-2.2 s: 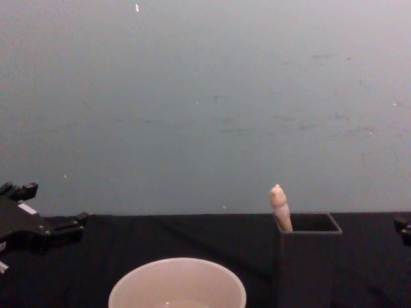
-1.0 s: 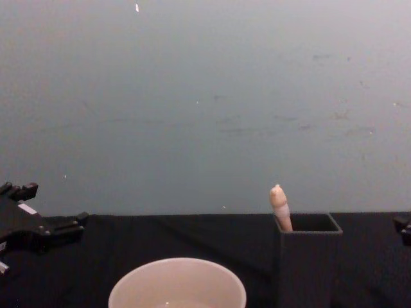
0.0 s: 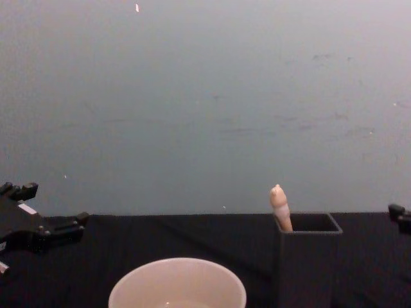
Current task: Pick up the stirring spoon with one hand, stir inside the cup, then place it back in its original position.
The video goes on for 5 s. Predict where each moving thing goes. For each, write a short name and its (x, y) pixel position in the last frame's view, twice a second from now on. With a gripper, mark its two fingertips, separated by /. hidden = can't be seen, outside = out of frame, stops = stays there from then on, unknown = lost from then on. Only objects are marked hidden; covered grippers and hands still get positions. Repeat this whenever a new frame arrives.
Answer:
spoon with beige handle: (295, 249) (295, 249) (295, 249) (295, 249) (295, 249) (295, 249) (295, 249) (295, 249) (297, 233) (296, 172) (294, 101)
robot's right gripper: (395, 210)/outside (357, 181)/(398, 163) (302, 203)/(339, 180) (272, 211)/(310, 191) (257, 214)/(295, 193) (255, 214)/(292, 193) (261, 210)/(286, 196) (271, 205)/(280, 200) (277, 190)/(285, 186) (295, 101)/(305, 99) (299, 31)/(309, 32)

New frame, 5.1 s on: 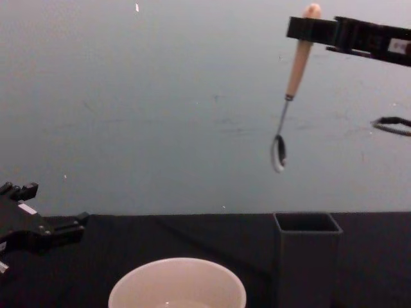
spoon with beige handle: (293, 87) (257, 143) (220, 198) (199, 230) (198, 239) (198, 248) (194, 259) (184, 269) (182, 254) (187, 240) (179, 250)
robot's right gripper: (292, 27)/(302, 29) (232, 65)/(243, 66) (211, 139)/(222, 137) (197, 173)/(209, 170) (194, 181)/(206, 178) (204, 192)/(215, 188) (206, 200)/(217, 195) (174, 212)/(186, 206) (155, 196)/(167, 190) (185, 188)/(196, 183) (198, 197)/(209, 191)

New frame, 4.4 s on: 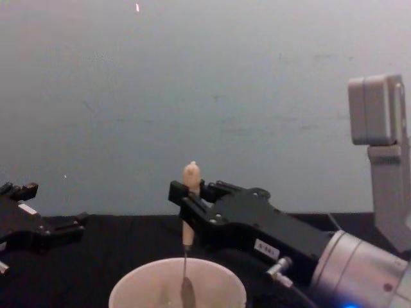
spoon with beige handle: (188, 238) (181, 248) (173, 258) (174, 262) (186, 257) (198, 252) (189, 258) (173, 256) (167, 244) (185, 221) (205, 195)
robot's right gripper: (177, 188)/(189, 183) (199, 192)/(210, 187) (176, 209)/(188, 203) (152, 206)/(164, 200) (166, 191)/(178, 186) (189, 192)/(201, 187) (181, 208)/(193, 202) (151, 211)/(163, 205) (157, 195)/(169, 190) (175, 193)/(186, 189) (203, 122)/(214, 120)

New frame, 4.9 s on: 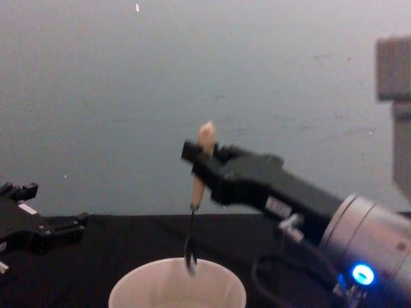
spoon with beige handle: (196, 198) (239, 183) (282, 168) (324, 153) (319, 176) (315, 205) (312, 232) (310, 236) (296, 249) stops
robot's right gripper: (191, 148)/(203, 145) (263, 41)/(274, 43) (324, 47)/(334, 48) (327, 98)/(337, 97) (321, 118)/(332, 117) (312, 162)/(323, 160) (306, 184)/(318, 181) (303, 184)/(320, 179) (290, 186)/(331, 174) (289, 179)/(338, 166) (350, 155)/(402, 146)

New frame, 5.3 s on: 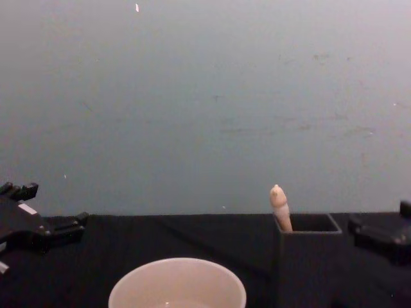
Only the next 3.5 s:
robot's right gripper: (354, 221)/(405, 205) (357, 247)/(406, 228) (356, 244)/(406, 225) stops

